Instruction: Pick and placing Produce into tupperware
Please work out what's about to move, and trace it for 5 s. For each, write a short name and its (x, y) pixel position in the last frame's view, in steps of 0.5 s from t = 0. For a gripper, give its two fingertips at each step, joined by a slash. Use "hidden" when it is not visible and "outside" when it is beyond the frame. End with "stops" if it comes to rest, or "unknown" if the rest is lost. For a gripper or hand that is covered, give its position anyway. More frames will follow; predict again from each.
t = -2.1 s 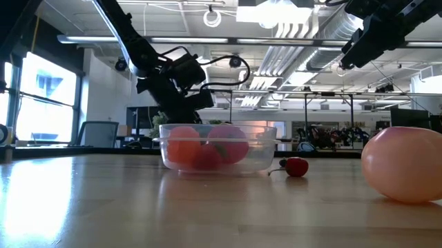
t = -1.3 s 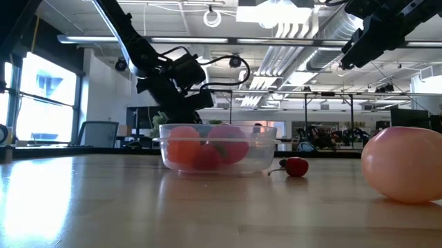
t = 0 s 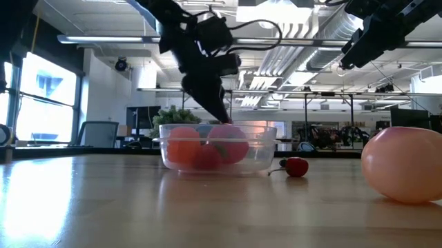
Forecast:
small pale red strawberry: (227, 124) (229, 107) (236, 116) (234, 131) (233, 147) (231, 162) stops
robot's left gripper: (228, 124)/(226, 123) (230, 106)/(227, 104) (240, 113)/(237, 112) (242, 134)/(239, 134) (242, 141)/(239, 142) (241, 142)/(238, 143) (246, 122)/(242, 122) (218, 92)/(217, 90) (206, 112)/(205, 111) (195, 129)/(193, 128) (199, 140)/(196, 137)

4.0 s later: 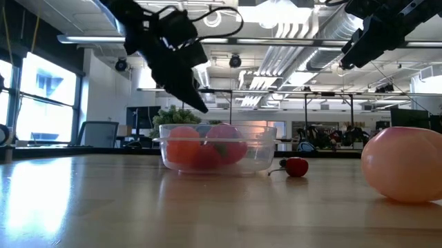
robot's left gripper: (206, 112)/(205, 111) (195, 129)/(193, 128) (199, 140)/(196, 137) (202, 143)/(198, 142) (203, 150)/(199, 149) (204, 160)/(200, 160) (208, 156)/(204, 158) (211, 153)/(208, 155) (214, 160)/(211, 162) (216, 159)/(213, 160) (216, 159)/(214, 159)

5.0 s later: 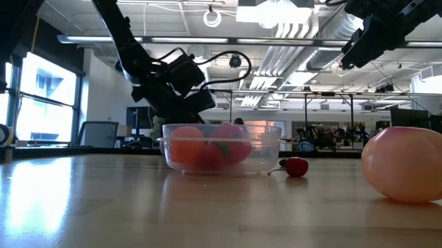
robot's left gripper: (216, 159)/(214, 159) (216, 159)/(214, 159) (216, 158)/(215, 159) (219, 150)/(218, 150) (220, 139)/(219, 140) (223, 136)/(223, 136) (220, 119)/(219, 117) (190, 81)/(189, 78) (168, 79)/(167, 78) (157, 89)/(156, 88) (153, 79)/(151, 77)

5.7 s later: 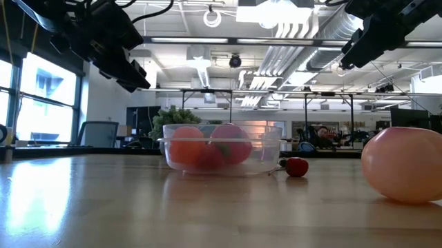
robot's right gripper: (343, 62)/(343, 62) (339, 60)/(339, 60) (314, 27)/(314, 27) (297, 34)/(298, 35) (266, 78)/(269, 80) (246, 132)/(248, 132) (240, 150)/(242, 150) (240, 151)/(243, 151) (237, 158)/(240, 157) (239, 159)/(240, 158) (236, 152)/(238, 151)

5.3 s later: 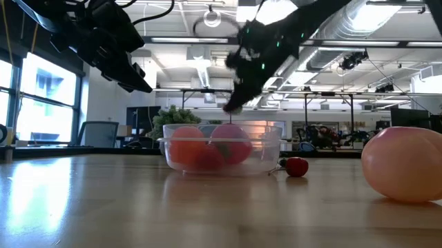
strawberry with green leaves: (233, 107) (240, 79) (246, 97) (251, 146) (249, 150) stops
robot's right gripper: (225, 109)/(227, 109) (229, 41)/(230, 46) (244, 123)/(246, 124) (247, 146)/(248, 145) (245, 146)/(247, 145) (242, 99)/(244, 102) (273, 102)/(276, 104) (281, 121)/(283, 122) (272, 141)/(274, 141) (269, 155)/(272, 154) (266, 163)/(268, 160)

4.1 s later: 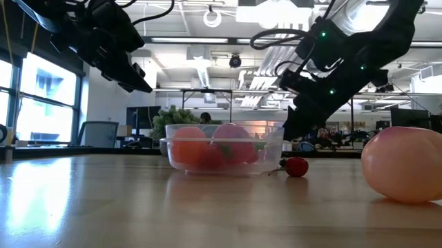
bright red strawberry: hidden hidden hidden hidden hidden (261, 134) (255, 124) (249, 114) (256, 125) (258, 134) (258, 153)
robot's right gripper: (271, 144)/(274, 144) (269, 157)/(271, 156) (266, 163)/(268, 161) (266, 162)/(268, 161) (265, 161)/(267, 160) (256, 130)/(259, 130) (248, 59)/(249, 64) (247, 117)/(248, 120) (251, 130)/(252, 133) (253, 136)/(253, 138) (249, 118)/(250, 121)

